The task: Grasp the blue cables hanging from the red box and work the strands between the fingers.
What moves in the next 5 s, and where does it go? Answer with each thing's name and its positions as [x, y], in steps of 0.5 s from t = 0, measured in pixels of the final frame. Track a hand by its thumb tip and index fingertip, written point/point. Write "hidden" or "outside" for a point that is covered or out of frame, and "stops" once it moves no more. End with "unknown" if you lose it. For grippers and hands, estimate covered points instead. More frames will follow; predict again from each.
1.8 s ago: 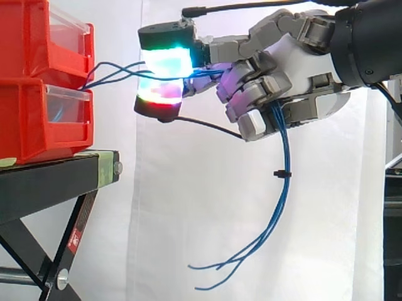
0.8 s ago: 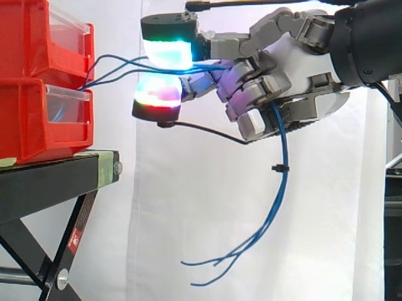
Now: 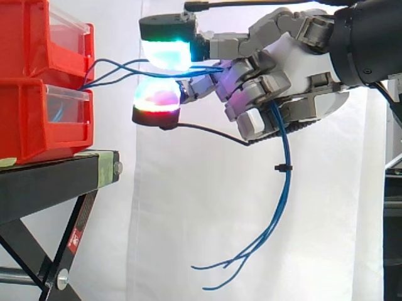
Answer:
blue cable bundle: [278, 114] [274, 109] [271, 103] [271, 102] [268, 96] [264, 91] [263, 92] [263, 96] [260, 94] [263, 91] [263, 90]
five-fingered robot hand: [165, 58]/[158, 89] [163, 43]/[160, 78] [161, 36]/[158, 69] [161, 50]/[158, 70] [156, 44]/[157, 63] [149, 36]/[150, 57] [147, 37]/[152, 57] [145, 39]/[147, 59] [143, 42]/[141, 60] [142, 47]/[134, 55] [142, 27]/[140, 45]

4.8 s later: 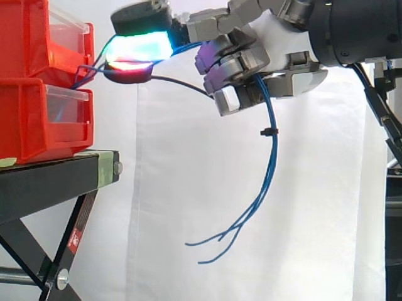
blue cable bundle: [264, 90] [261, 89] [262, 89] [262, 92] [260, 91] [261, 87] [259, 90] [247, 102] stops
five-fingered robot hand: [142, 50]/[130, 51] [142, 20]/[149, 37] [147, 6]/[143, 39] [146, 9]/[143, 46] [140, 9]/[147, 41] [134, 8]/[140, 39] [127, 18]/[139, 43] [114, 39]/[133, 55] [109, 30]/[132, 52] [109, 27]/[132, 51] [112, 26]/[133, 52]

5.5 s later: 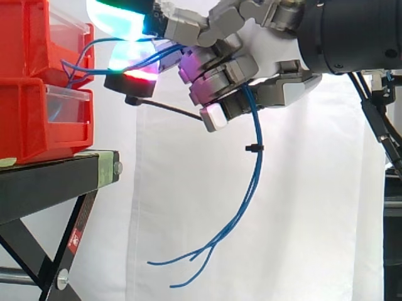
blue cable bundle: [251, 100] [256, 101] [259, 100] [261, 98] stops
five-fingered robot hand: [114, 25]/[134, 54] [122, 29]/[141, 58] [128, 28]/[149, 56] [132, 27]/[156, 53] [134, 27]/[155, 54] [135, 27]/[154, 53] [134, 26]/[154, 52] [135, 25]/[158, 50] [135, 19]/[161, 46] [135, 18]/[162, 46] [135, 23]/[161, 49]

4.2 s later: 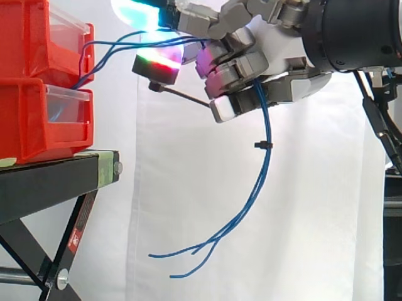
five-fingered robot hand: [134, 16]/[162, 44] [135, 20]/[162, 47] [136, 24]/[161, 50] [136, 29]/[161, 53] [134, 19]/[158, 55] [134, 12]/[161, 52] [132, 34]/[157, 56] [134, 49]/[155, 59] [133, 29]/[155, 56] [132, 36]/[156, 54] [132, 31]/[155, 50]

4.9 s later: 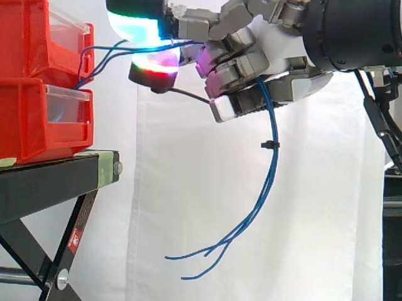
blue cable bundle: [266, 95] [261, 83] [259, 78] [260, 79] [264, 85] [269, 93] [279, 104] stops
five-fingered robot hand: [132, 33]/[156, 51] [135, 25]/[147, 46] [135, 25]/[144, 46] [128, 29]/[140, 49] [130, 40]/[143, 59] [136, 54]/[148, 72] [146, 76]/[159, 92] stops

